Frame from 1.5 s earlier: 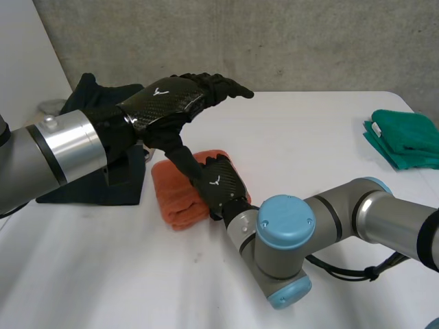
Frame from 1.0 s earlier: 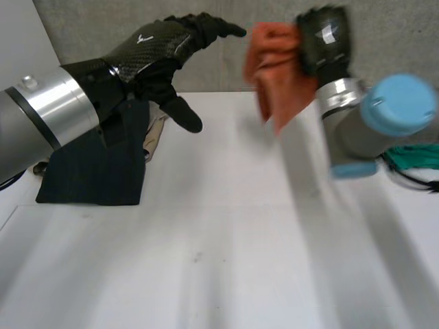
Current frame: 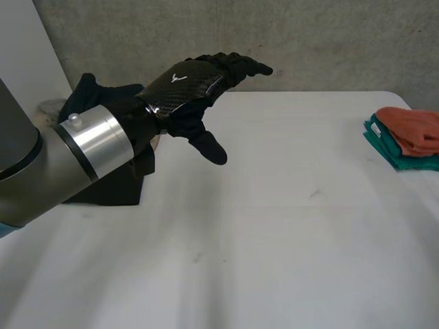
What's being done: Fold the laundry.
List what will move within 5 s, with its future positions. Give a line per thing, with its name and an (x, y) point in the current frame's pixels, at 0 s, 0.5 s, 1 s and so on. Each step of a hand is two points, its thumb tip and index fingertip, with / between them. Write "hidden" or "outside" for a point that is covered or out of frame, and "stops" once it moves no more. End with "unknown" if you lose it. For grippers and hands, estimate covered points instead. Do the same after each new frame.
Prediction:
dark navy shorts: (98, 145) (98, 145) (98, 145) (102, 142) (130, 148) (138, 148) (141, 147) (139, 148) (141, 148) (160, 176) (180, 204)
left robot hand: (223, 161)/(272, 71) (165, 149)/(195, 82) (108, 136)/(118, 92) (115, 129)/(126, 104) (256, 233)/(299, 170) (227, 203)/(258, 152) (155, 139)/(163, 113) (158, 89)/(166, 81) (155, 149)/(166, 115) (146, 147)/(158, 121) (136, 144)/(149, 128)
right robot hand: outside outside (311, 200)/(284, 143) (331, 189)/(311, 129) (355, 166)/(345, 101) (353, 177)/(342, 114) (346, 195)/(330, 137) (348, 188)/(333, 129) (350, 186)/(336, 126) (339, 183)/(322, 121) (327, 180)/(308, 117)

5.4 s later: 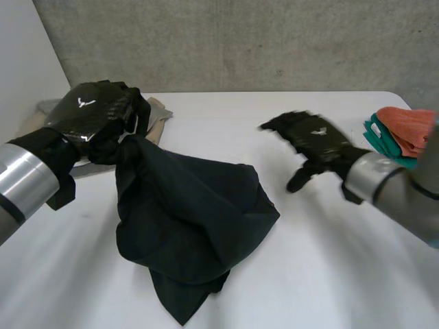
dark navy shorts: (191, 221) (194, 134) (261, 134) (263, 163) (257, 161) (257, 164) (258, 169) (259, 186) (257, 195) (259, 199) (279, 53)
left robot hand: (128, 145)/(141, 134) (97, 67)/(110, 53) (137, 121)/(147, 111) (165, 212)/(184, 154) (184, 223)/(191, 176) (191, 187)/(201, 162) (158, 158)/(166, 145) (156, 212)/(167, 200) (149, 243)/(171, 191) (155, 243)/(166, 223) outside
right robot hand: (289, 188)/(261, 127) (283, 77)/(273, 53) (316, 123)/(307, 106) (311, 195)/(297, 174) (283, 161)/(271, 139) (291, 166)/(280, 143) (319, 150)/(308, 127) (331, 175)/(313, 127) (331, 240)/(312, 176) (318, 247)/(310, 223) outside

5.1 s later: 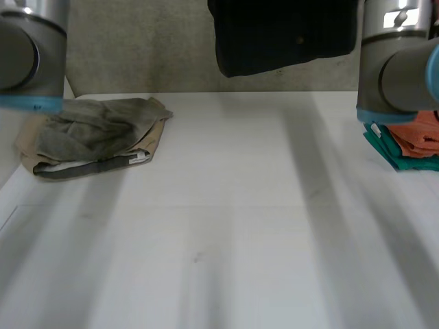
dark navy shorts: (283, 24) (243, 154) (234, 147) (245, 50) (243, 108) (239, 205) (235, 243) (233, 241) (225, 236) (229, 234) (229, 225)
left robot hand: outside (137, 271)/(150, 257) outside outside outside (126, 300)/(171, 228) (143, 266)/(176, 215) (171, 208)/(183, 193) (127, 249)/(156, 221) (137, 295)/(168, 243) (145, 259)/(168, 224)
right robot hand: outside (317, 243)/(298, 225) outside outside outside (336, 271)/(316, 248) (334, 266)/(313, 242) (331, 257)/(310, 232) (321, 273)/(296, 245) (329, 247)/(312, 221) (325, 228)/(309, 204)

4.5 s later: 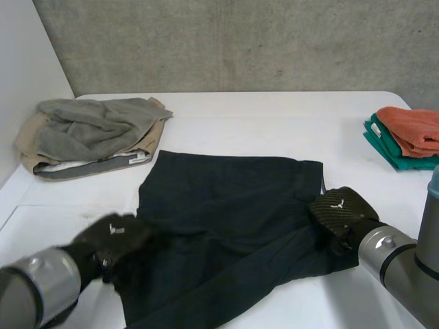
dark navy shorts: (229, 234) (229, 225) (230, 216) (237, 204) (245, 193) (247, 195) (245, 204) (245, 204) (246, 204) (272, 149) (317, 57)
left robot hand: (137, 295)/(168, 243) (145, 259)/(168, 224) (152, 223)/(168, 206) (160, 207)/(179, 171) (168, 191)/(189, 136) (171, 181)/(191, 114) (185, 180)/(206, 113) (208, 193)/(232, 142) (223, 205)/(268, 134) (234, 191)/(290, 98) (233, 155)/(281, 52)
right robot hand: (329, 247)/(312, 221) (325, 228)/(309, 204) (321, 209)/(305, 186) (331, 203)/(320, 181) (340, 197)/(334, 175) (295, 196)/(279, 164) (246, 196)/(220, 147) (291, 194)/(268, 136) (278, 229)/(255, 173) (298, 183)/(281, 138) (353, 67)/(343, 38)

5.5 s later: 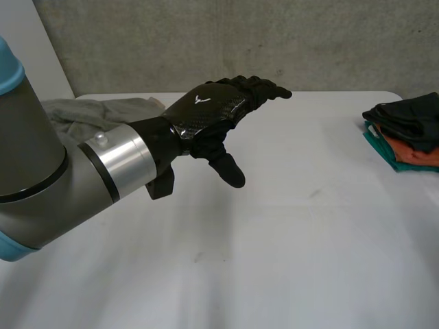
grey towel: (96, 127) (96, 127) (96, 127) (97, 123) (99, 99) (214, 86) (229, 200) (229, 200) (229, 195) (228, 190) (246, 180)
left robot hand: (241, 184)/(290, 95) (227, 148)/(278, 63) (146, 59)/(178, 17) (82, 126)/(91, 81) (75, 81)/(84, 62) (168, 55)/(180, 38) (182, 175)/(204, 104) (141, 247)/(160, 182) (151, 233)/(165, 192) (161, 218)/(171, 201) (140, 155)/(144, 144)
right robot hand: outside outside outside (308, 180)/(284, 136) (316, 179)/(293, 136) (351, 153)/(338, 104) (346, 179)/(328, 132) (291, 267)/(272, 226) (309, 223)/(295, 195) (327, 180)/(318, 164) (365, 134)/(355, 119)

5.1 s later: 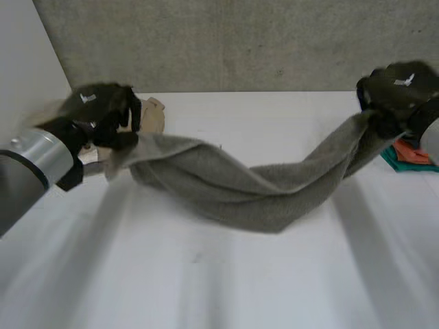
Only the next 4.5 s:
grey towel: (250, 178) (233, 200) (234, 199) (238, 184) (238, 97) (242, 103) (248, 184) (245, 211) (237, 201) (237, 200)
left robot hand: (134, 140)/(136, 129) (136, 205)/(152, 158) (130, 196)/(138, 171) (109, 174)/(115, 154) (90, 65)/(99, 55) (111, 92)/(119, 84) (125, 210)/(135, 191) (117, 230)/(135, 197) (129, 204)/(149, 151) (132, 207)/(150, 146)
right robot hand: (373, 125)/(364, 110) (336, 181)/(328, 167) (347, 175)/(339, 157) (389, 154)/(372, 135) outside outside (376, 186)/(362, 169) (369, 190)/(351, 165) (349, 174)/(337, 142) (378, 214)/(361, 180)

